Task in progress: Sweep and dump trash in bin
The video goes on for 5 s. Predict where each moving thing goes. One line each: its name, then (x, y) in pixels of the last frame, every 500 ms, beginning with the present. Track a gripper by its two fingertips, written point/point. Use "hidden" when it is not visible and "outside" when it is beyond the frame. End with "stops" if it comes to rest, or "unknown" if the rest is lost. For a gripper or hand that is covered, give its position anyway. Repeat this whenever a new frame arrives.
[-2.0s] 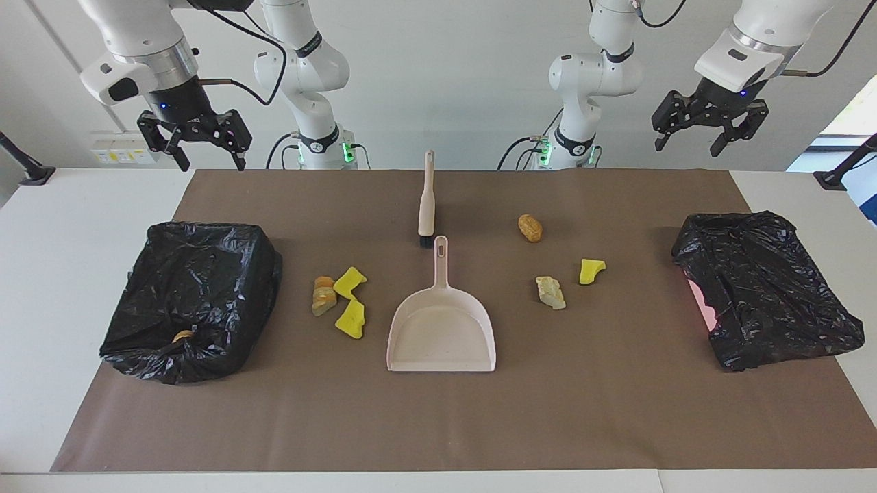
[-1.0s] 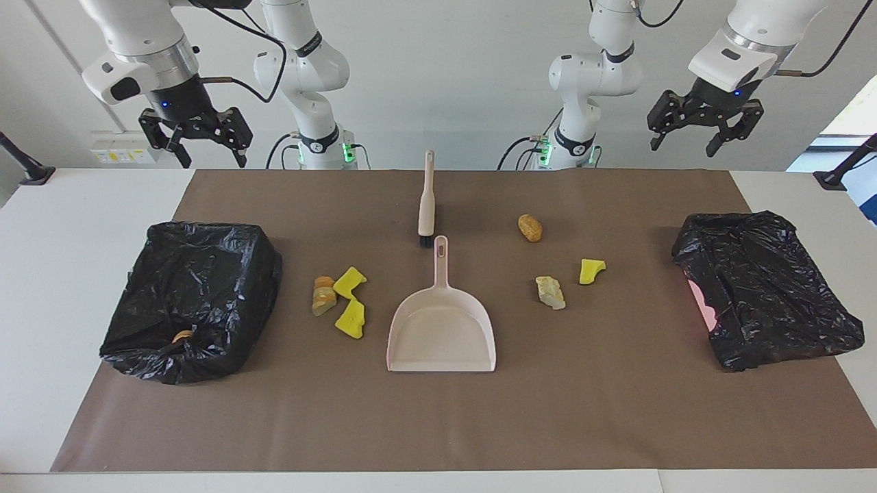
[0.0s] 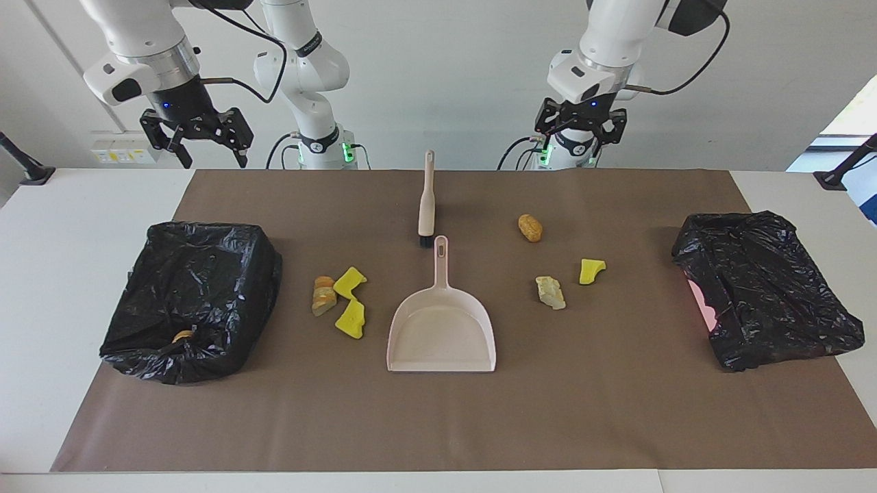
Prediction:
pink dustpan: (441, 325) (441, 325) (441, 325) (441, 325) (441, 325) (441, 325) (444, 325) (452, 321) (445, 292) (448, 259) (459, 255)
beige hand brush: (428, 204) (428, 204) (428, 204) (428, 204) hidden hidden hidden (524, 217) (588, 251) (633, 276) (614, 286)
robot's left gripper: (545, 148)/(590, 154) (468, 152)/(506, 158) (423, 160)/(456, 166) (415, 181)/(445, 185) (414, 179)/(442, 183) (428, 178)/(437, 179) (462, 165)/(471, 165) (511, 185)/(521, 184) (571, 220)/(580, 218) (620, 247)/(629, 245) (605, 254)/(615, 253)
robot's right gripper: (191, 165)/(242, 165) (217, 178)/(267, 176) (303, 253)/(346, 246) (377, 276)/(418, 274) (420, 281)/(459, 278) (421, 275)/(459, 273) (434, 272)/(448, 271) (427, 275)/(440, 271) (397, 253)/(407, 243) (389, 244)/(393, 233) (409, 238)/(413, 228)

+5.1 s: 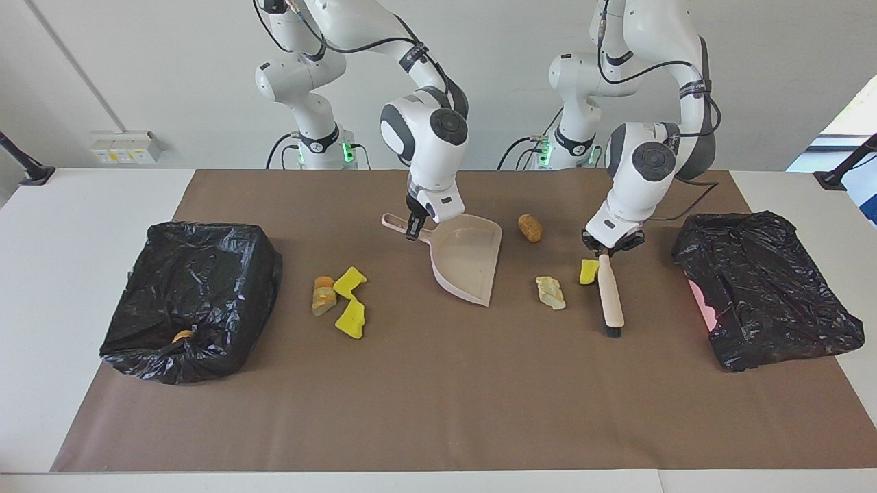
beige hand brush: (610, 289) (556, 277) (493, 247) (517, 232) (586, 227) (588, 231) (543, 236) (502, 233) (485, 226) (508, 207) (536, 184)
pale bread chunk: (550, 292) (536, 285) (476, 252) (469, 253) (467, 255) (466, 255) (466, 255) (459, 254) (449, 254) stops
yellow sponge piece: (589, 270) (569, 264) (564, 262) (563, 262) (563, 262) (563, 262) (532, 261) (487, 259) (466, 256) (471, 248) (476, 238)
robot's left gripper: (598, 254)/(608, 255) (559, 245)/(569, 247) (497, 215)/(506, 219) (513, 201)/(522, 204) (584, 193)/(593, 193) (578, 206)/(586, 204) (525, 213)/(533, 211) (490, 203)/(499, 204) (489, 187)/(498, 189) (509, 165)/(519, 165) (517, 158)/(525, 155)

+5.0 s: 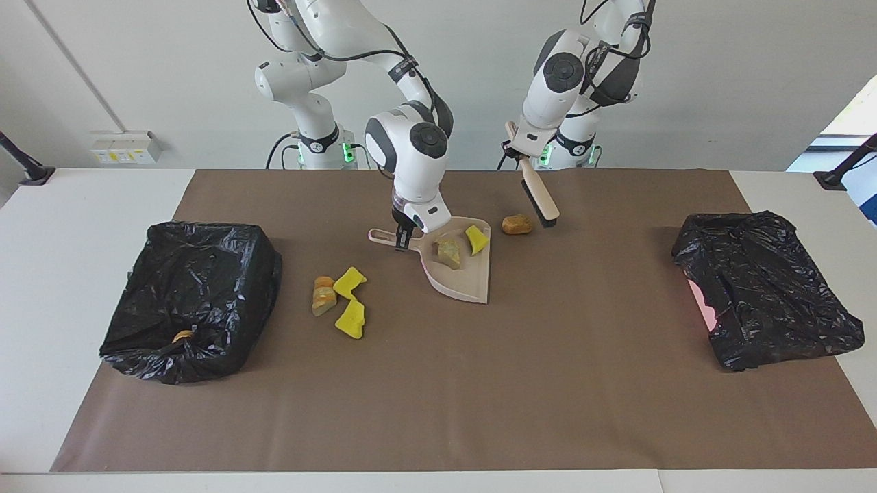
pink dustpan: (452, 256) (454, 255) (454, 255) (454, 255) (454, 255) (454, 255) (435, 262) (371, 271) (276, 276) (223, 280) (164, 267)
beige hand brush: (536, 183) (537, 192) (522, 201) (488, 225) (476, 229) (492, 233) (502, 220) (484, 200) (467, 185) stops
brown potato-like piece: (517, 225) (517, 225) (515, 225) (473, 247) (462, 256) (462, 256) (444, 266) (378, 275) (282, 281) (230, 284) (187, 277)
pale bread chunk: (448, 253) (449, 252) (449, 252) (439, 257) (437, 256) (437, 256) (419, 264) (352, 269) (255, 270) (203, 275) (157, 271)
yellow sponge piece: (476, 238) (476, 237) (476, 237) (453, 241) (447, 238) (447, 238) (433, 245) (374, 250) (284, 252) (233, 256) (180, 248)
robot's left gripper: (517, 158)/(525, 156) (514, 172)/(521, 167) (481, 198)/(487, 194) (467, 202)/(474, 201) (460, 202)/(468, 201) (496, 206)/(505, 205) (492, 195)/(501, 195) (464, 171)/(473, 170) (456, 163)/(465, 163) (457, 165)/(465, 164) (448, 167)/(471, 165)
robot's right gripper: (400, 250)/(402, 240) (401, 250)/(403, 240) (401, 250)/(402, 240) (400, 250)/(402, 240) (400, 250)/(402, 240) (400, 250)/(402, 240) (386, 252)/(390, 242) (309, 244)/(317, 233) (207, 247)/(217, 236) (106, 248)/(117, 236) (77, 255)/(83, 241)

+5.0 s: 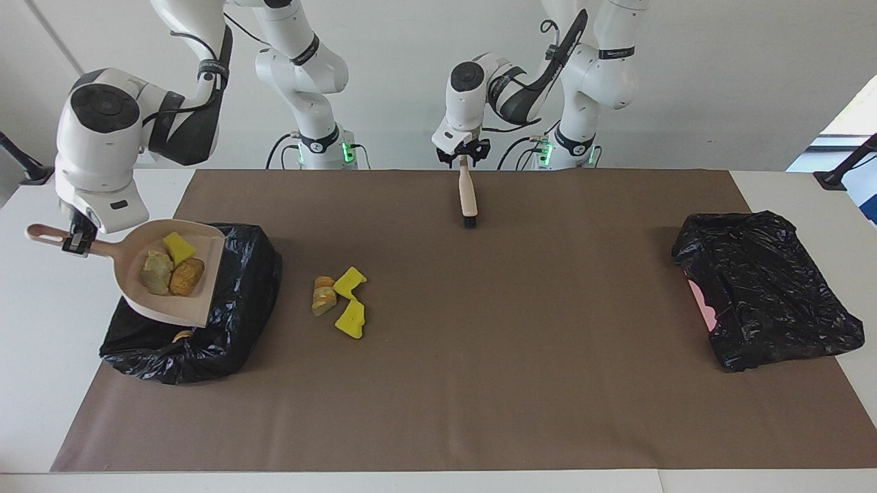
pink dustpan: (164, 267) (154, 263) (143, 259) (170, 225) (270, 231) (373, 260) (429, 294) (464, 325) (480, 327) stops
brown potato-like piece: (186, 277) (205, 281) (224, 285) stops
pale bread chunk: (156, 271) (181, 273) (205, 274) (190, 282) stops
yellow sponge piece: (180, 248) (192, 250) (204, 252) hidden (196, 259) stops
robot's left gripper: (449, 166)/(471, 165) (456, 187)/(492, 188) (528, 194)/(573, 199) (604, 167)/(656, 172) (649, 151)/(703, 156) (661, 149)/(715, 154) (663, 143)/(717, 148) stops
robot's right gripper: (79, 254)/(85, 241) (74, 256)/(76, 243) (66, 245)/(67, 231) (84, 196)/(87, 182) (205, 199)/(212, 189) (316, 218)/(326, 211) (401, 243)/(414, 240) (454, 273)/(467, 272) (470, 271)/(483, 271) (464, 271)/(483, 270) (449, 242)/(486, 241)

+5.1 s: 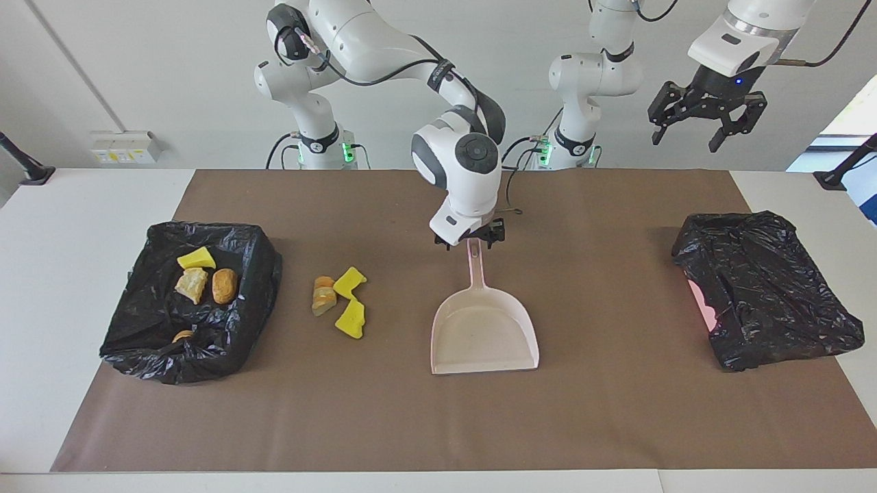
pink dustpan: (484, 326) (484, 326) (484, 326) (484, 326) (484, 326) (483, 325) (475, 326) (463, 320) (454, 300) (438, 282) (438, 273)
beige hand brush: hidden (467, 188) (467, 188) (467, 188) (467, 188) (463, 186) (425, 191) (355, 237) (310, 290) (314, 302) (358, 292)
yellow sponge piece: (348, 282) (348, 282) (348, 282) (348, 282) (348, 282) (348, 282) (348, 282) (348, 282) (348, 282) (351, 280) (388, 264)
yellow sponge piece: (351, 319) (351, 319) (351, 319) (351, 319) (351, 319) (351, 319) (351, 319) (351, 319) (351, 319) (351, 319) (384, 311)
striped croissant piece: (323, 294) (323, 294) (323, 294) (323, 294) (323, 294) (323, 294) (323, 294) (323, 294) (323, 294) (328, 293) (371, 283)
robot's left gripper: (655, 146)/(709, 152) (591, 203)/(641, 212) (510, 243)/(553, 249) (469, 258)/(507, 264) (464, 261)/(501, 266) (465, 269)/(493, 272) (473, 273)/(486, 275) (487, 268)/(499, 274) (496, 261)/(504, 270) (483, 247)/(489, 256) (485, 244)/(490, 254)
robot's right gripper: (450, 230)/(487, 228) (448, 192)/(481, 188) (447, 167)/(477, 162) (445, 160)/(475, 155) (456, 165)/(470, 162) (456, 165)/(465, 164) (412, 156)/(421, 154) (355, 204)/(365, 204) (299, 261)/(311, 261) (291, 268)/(302, 267) (339, 261)/(349, 259)

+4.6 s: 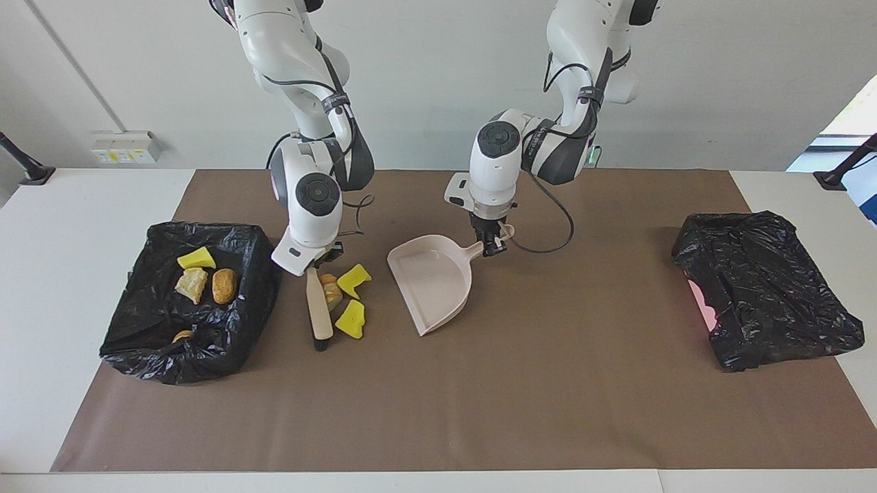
pink dustpan: (434, 278) (439, 272) (441, 271) (447, 271) (452, 274) (516, 277) (651, 270) (779, 246) (816, 237) (844, 236) (848, 219)
beige hand brush: (318, 303) (370, 288) (407, 276) (405, 250) (408, 225) (425, 203) (439, 197) stops
yellow sponge piece: (352, 279) (398, 259) (434, 257) (446, 257) (452, 260) (515, 264) (643, 255) (760, 230) (789, 224) (771, 234) (767, 237)
yellow sponge piece: (351, 319) (394, 308) (430, 306) (438, 301) (443, 303) (509, 307) (654, 300) (793, 271) (821, 265) (790, 280) (783, 285)
striped croissant piece: (329, 293) (384, 280) (440, 280) (454, 282) (460, 285) (527, 289) (667, 280) (800, 250) (829, 243) (796, 251) (795, 263)
robot's left gripper: (481, 245)/(487, 255) (487, 244)/(492, 253) (489, 244)/(494, 254) (496, 248)/(500, 258) (510, 255)/(514, 266) (584, 262)/(590, 273) (719, 241)/(729, 251) (829, 198)/(845, 206) outside outside outside
robot's right gripper: (303, 268)/(313, 266) (357, 256)/(367, 255) (403, 243)/(412, 241) (401, 216)/(411, 215) (412, 178)/(422, 178) (428, 166)/(437, 166) (438, 172)/(447, 173) (437, 179)/(446, 179) (428, 179)/(459, 180) (405, 204)/(441, 207) (339, 229)/(379, 233)

